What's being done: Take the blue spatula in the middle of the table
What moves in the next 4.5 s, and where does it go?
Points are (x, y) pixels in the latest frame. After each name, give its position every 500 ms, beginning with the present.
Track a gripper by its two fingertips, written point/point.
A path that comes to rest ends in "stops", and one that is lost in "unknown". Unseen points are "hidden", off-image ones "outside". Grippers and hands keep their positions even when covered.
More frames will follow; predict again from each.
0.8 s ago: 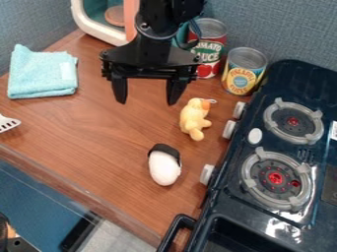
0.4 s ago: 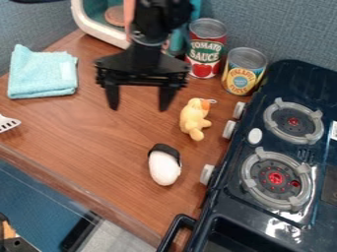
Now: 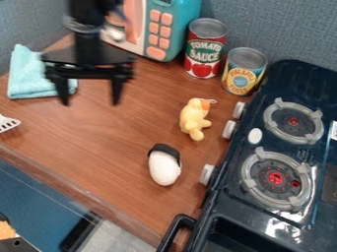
blue-handled white spatula: (4, 122) (4, 122) (4, 122) (4, 122) (4, 122) (2, 124) (2, 117) (11, 100) (92, 89) (143, 96)
black robot gripper: (66, 105)/(115, 105) (25, 122)/(63, 122) (0, 120)/(19, 120) outside (0, 118)/(2, 111) outside outside (4, 95)/(18, 93) (84, 83)/(102, 85) (139, 91)/(154, 92)

